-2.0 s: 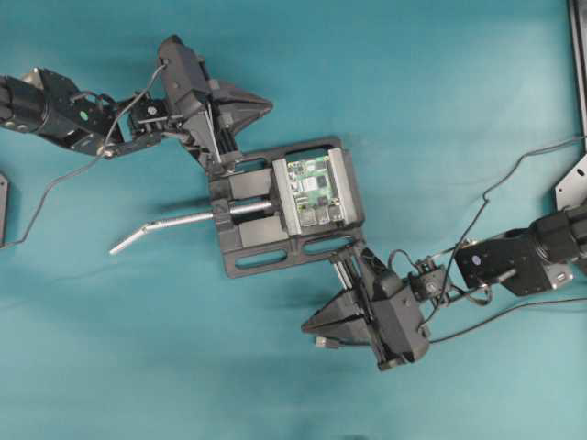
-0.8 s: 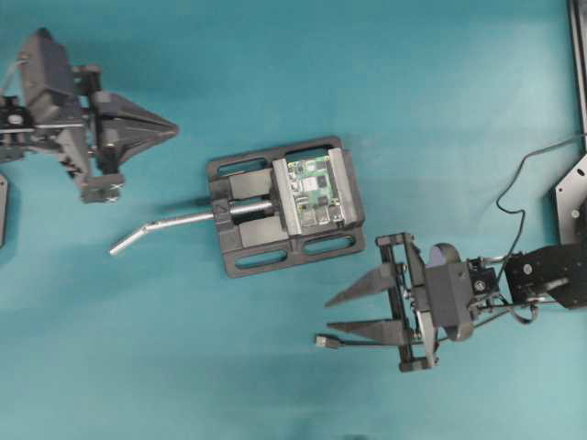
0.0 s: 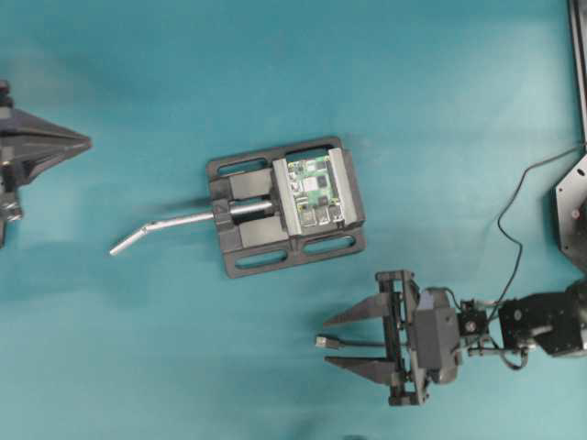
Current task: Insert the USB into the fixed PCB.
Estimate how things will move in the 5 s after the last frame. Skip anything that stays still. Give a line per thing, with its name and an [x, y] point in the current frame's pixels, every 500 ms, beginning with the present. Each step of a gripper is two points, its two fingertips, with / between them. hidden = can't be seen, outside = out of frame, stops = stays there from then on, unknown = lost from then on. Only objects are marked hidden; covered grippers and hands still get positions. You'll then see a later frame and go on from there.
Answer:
USB plug with black cable: [327, 342] [327, 342] [327, 342] [328, 345] [328, 343] [327, 327] [325, 307] [326, 284] [329, 265] [340, 258] [351, 255]
robot's left gripper: [86, 146]/[87, 152] [67, 156]/[68, 162] [67, 156]/[68, 162] [67, 156]/[68, 162] [67, 157]/[68, 163] stops
robot's right gripper: [332, 370]/[329, 326] [336, 371]/[335, 329] [337, 362]/[339, 324] [338, 353]/[340, 334] [338, 350]/[340, 333] [336, 348]/[338, 332] [332, 319]/[337, 303] [323, 294]/[333, 281] [325, 280]/[338, 271] [339, 268]/[354, 262] [349, 269]/[364, 265]

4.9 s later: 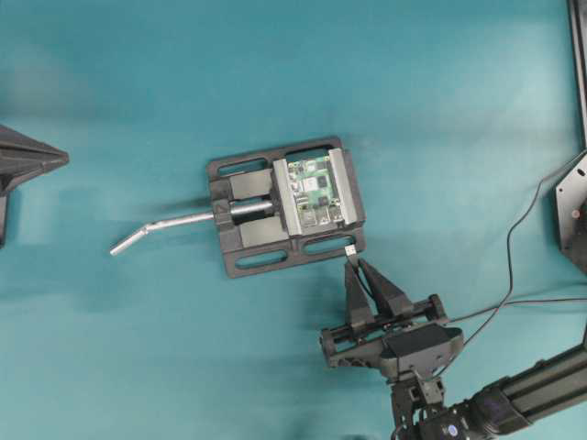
USB plug with black cable: [352, 256] [349, 253] [346, 250] [342, 244] [341, 235] [340, 230] [340, 229] stops
robot's right gripper: [349, 269]/[364, 265] [345, 269]/[360, 265] [344, 269]/[359, 266] [338, 256]/[354, 253] [337, 247]/[353, 244] [338, 242]/[353, 239] [338, 239]/[353, 236] [337, 237]/[352, 234] [332, 233]/[347, 230] [334, 231]/[350, 228] [333, 228]/[348, 225]

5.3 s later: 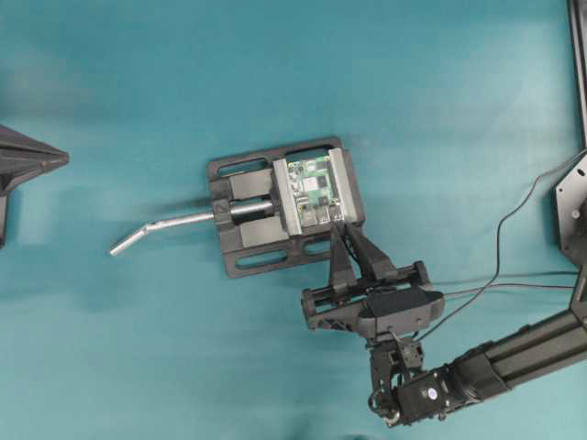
robot's right gripper: [333, 227]/[348, 224] [333, 228]/[348, 225] [336, 232]/[351, 229] [336, 232]/[352, 229] [335, 233]/[353, 229] [334, 238]/[354, 233] [323, 243]/[365, 233] [335, 239]/[380, 219] [365, 238]/[403, 205] [388, 234]/[415, 192] [390, 228]/[404, 180]

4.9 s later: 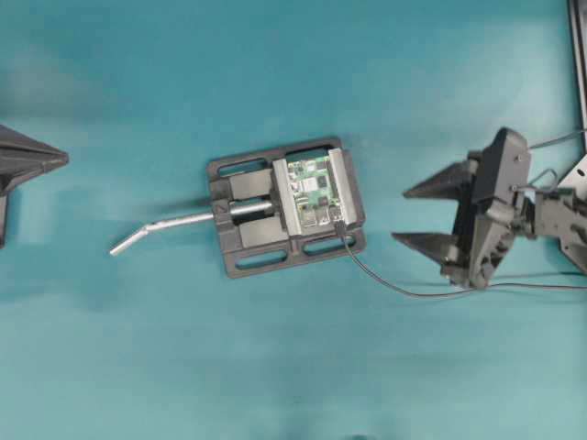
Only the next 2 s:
robot's right gripper: [394, 237]/[409, 191] [396, 236]/[402, 187] [404, 215]/[411, 164] [474, 222]/[473, 170] [492, 225]/[489, 172]

